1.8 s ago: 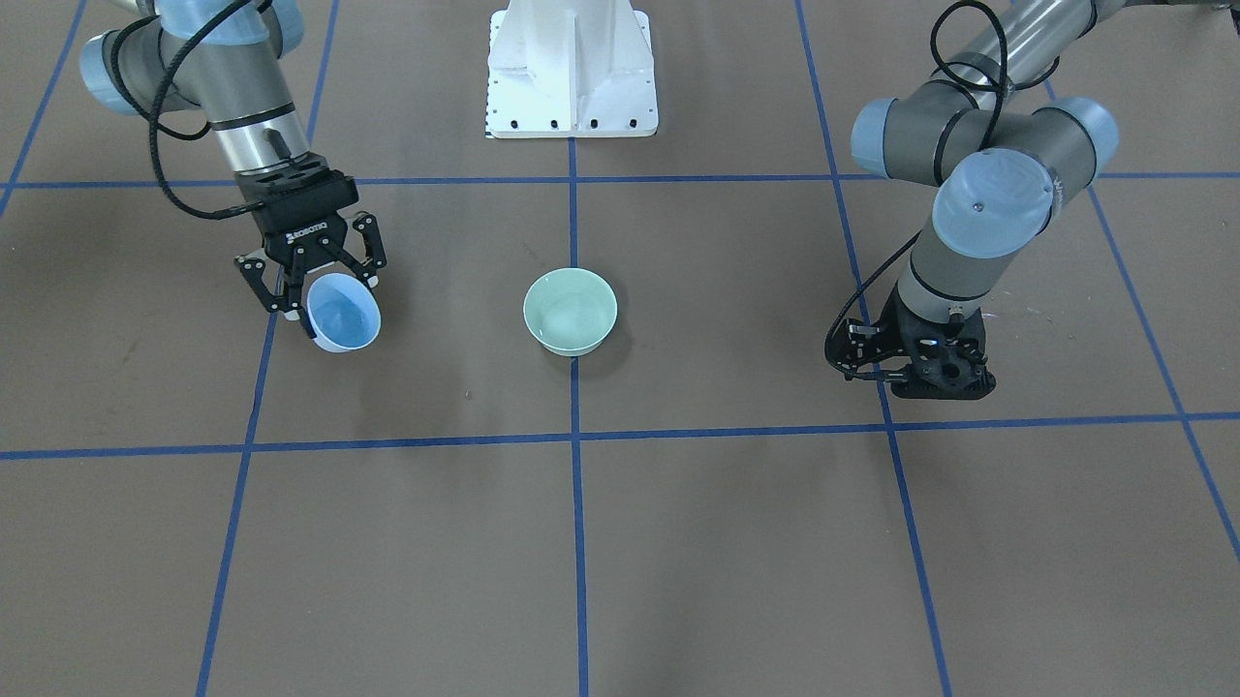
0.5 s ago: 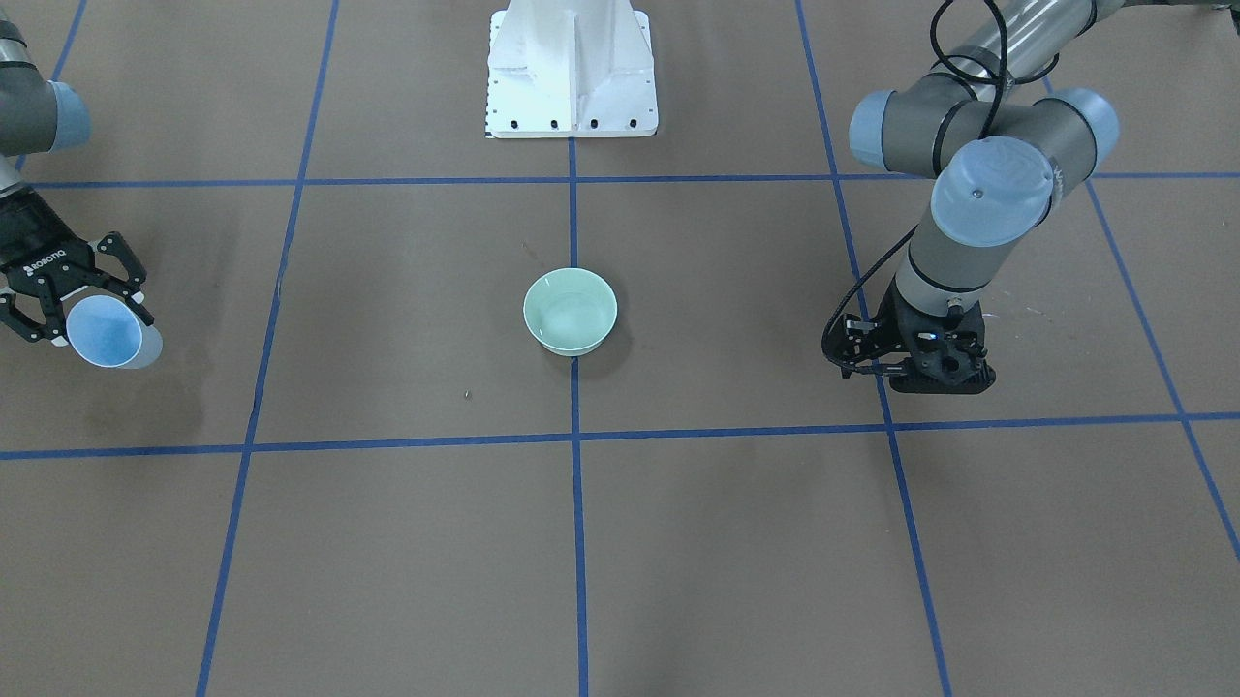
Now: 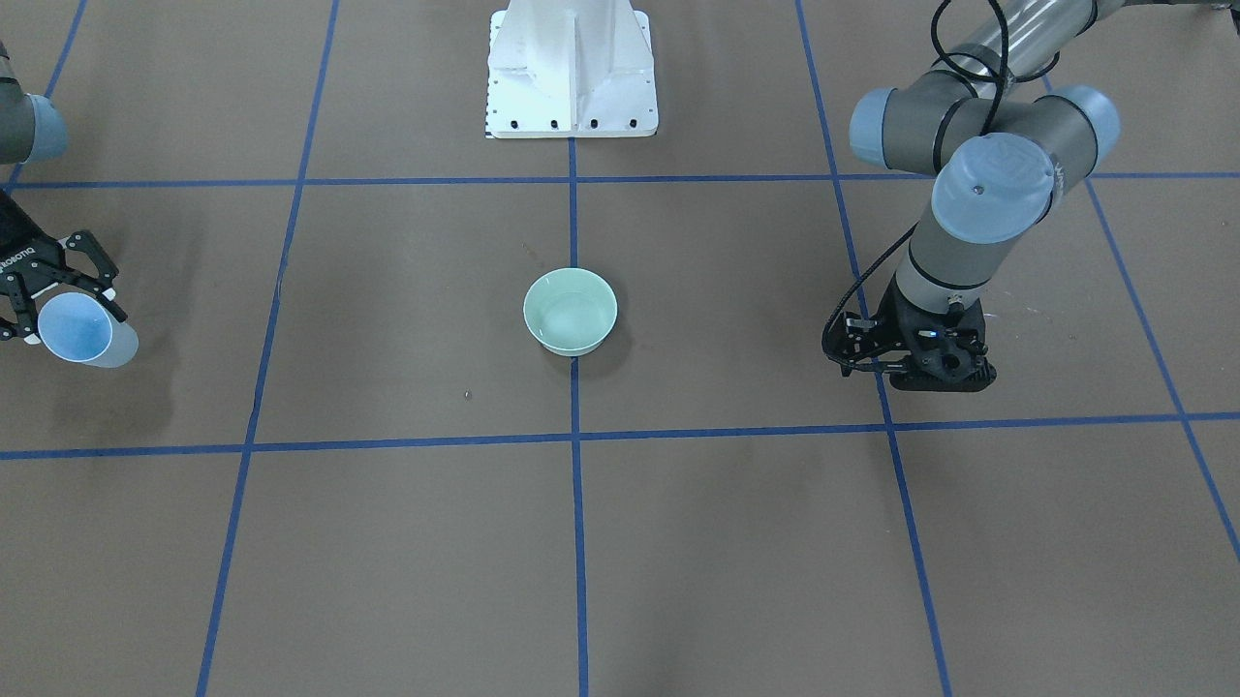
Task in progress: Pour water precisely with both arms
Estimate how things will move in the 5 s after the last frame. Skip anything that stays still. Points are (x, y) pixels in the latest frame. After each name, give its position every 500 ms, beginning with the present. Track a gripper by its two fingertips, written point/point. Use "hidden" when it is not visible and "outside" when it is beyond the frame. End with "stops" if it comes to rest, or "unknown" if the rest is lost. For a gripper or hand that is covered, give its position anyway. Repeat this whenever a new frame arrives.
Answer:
robot's right gripper: (128, 318)/(76, 349) (115, 313)/(64, 346) (113, 311)/(62, 344) (113, 315)/(64, 348) (112, 317)/(62, 350) (109, 319)/(59, 351) (106, 316)/(52, 352) (107, 308)/(40, 351) (99, 285)/(34, 330) (50, 280)/outside outside

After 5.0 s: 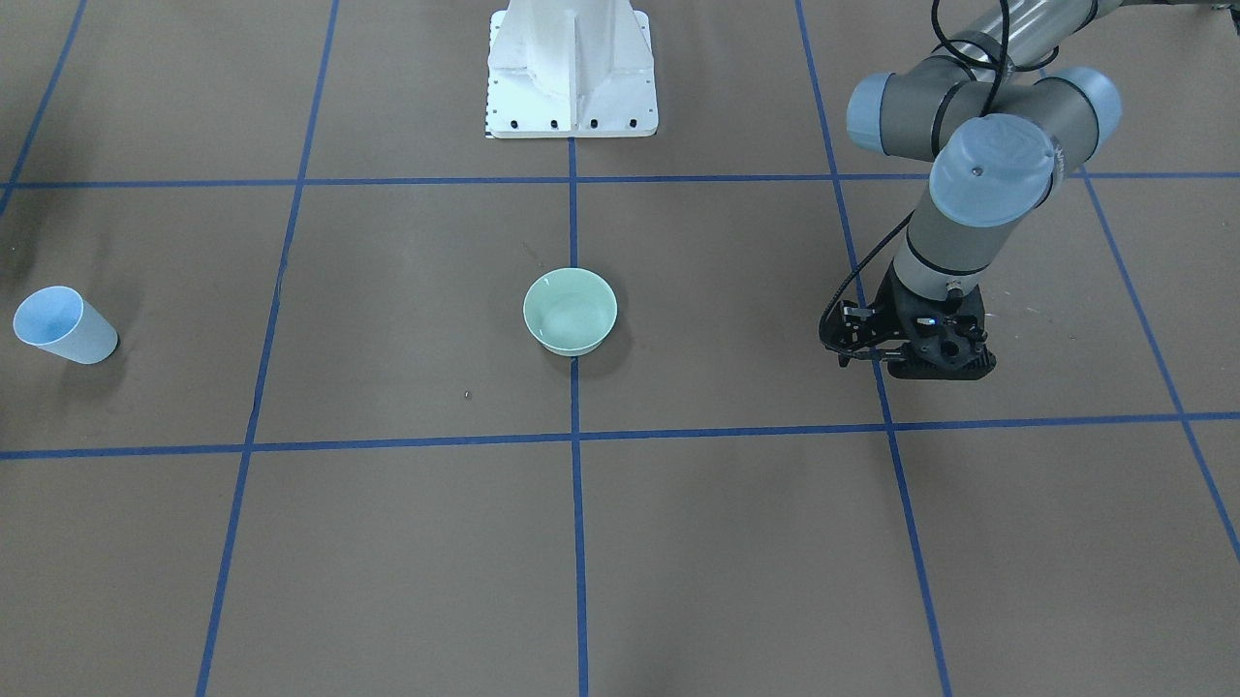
robot's left gripper: (920, 361)/(845, 359) (955, 372)/(877, 369) (1080, 379)/(997, 370) outside/(1191, 359) outside outside outside (1208, 328)/(1132, 325) (1019, 308)/(946, 308) (827, 273)/(756, 275) (717, 275)/(650, 278)

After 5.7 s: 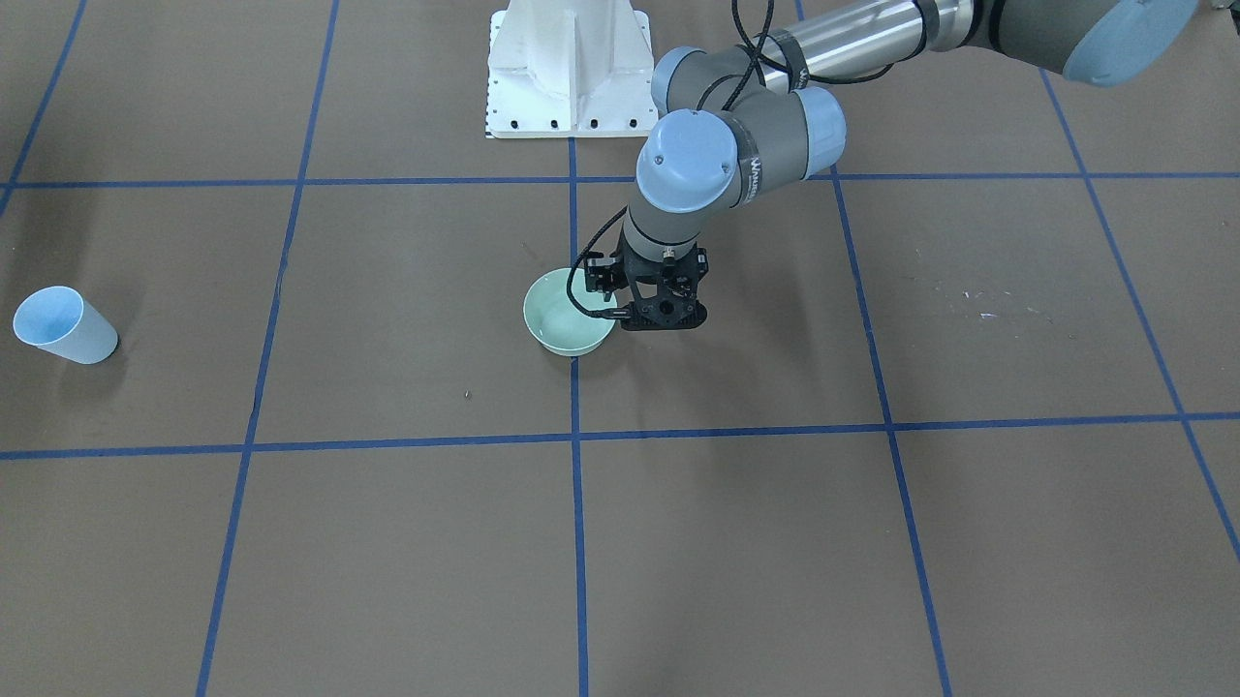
mint green bowl: (570, 312) (570, 312) (570, 312) (570, 312) (570, 312) (564, 316) (567, 318) (575, 319) (673, 326) (807, 335) (923, 331)
robot's left gripper: (662, 291)/(608, 292) (644, 299)/(601, 300) (628, 308)/(591, 310) (622, 310)/(599, 311) (621, 309)/(601, 310) (610, 307)/(609, 307) (605, 302)/(604, 302) (612, 303)/(611, 303) (705, 317)/(704, 317) (862, 330)/(861, 330) (1005, 331)/(1004, 331)

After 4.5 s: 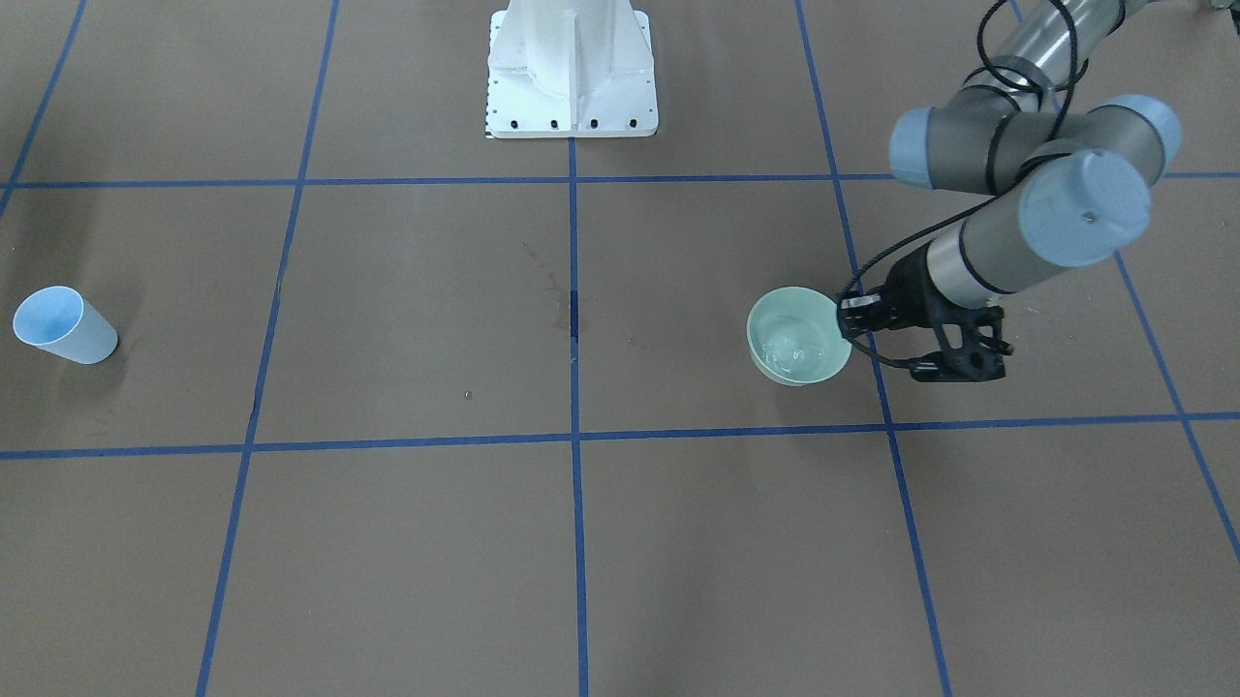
mint green bowl: (798, 335) (914, 331) (1018, 326) (1024, 318) stops
robot's left gripper: (850, 330)/(849, 330) (996, 331)/(995, 331) (1066, 325)/(1065, 325) (1071, 312)/(1071, 312) (1073, 311)/(1069, 310) (1112, 313)/(1058, 306) outside/(1191, 310) outside outside outside outside

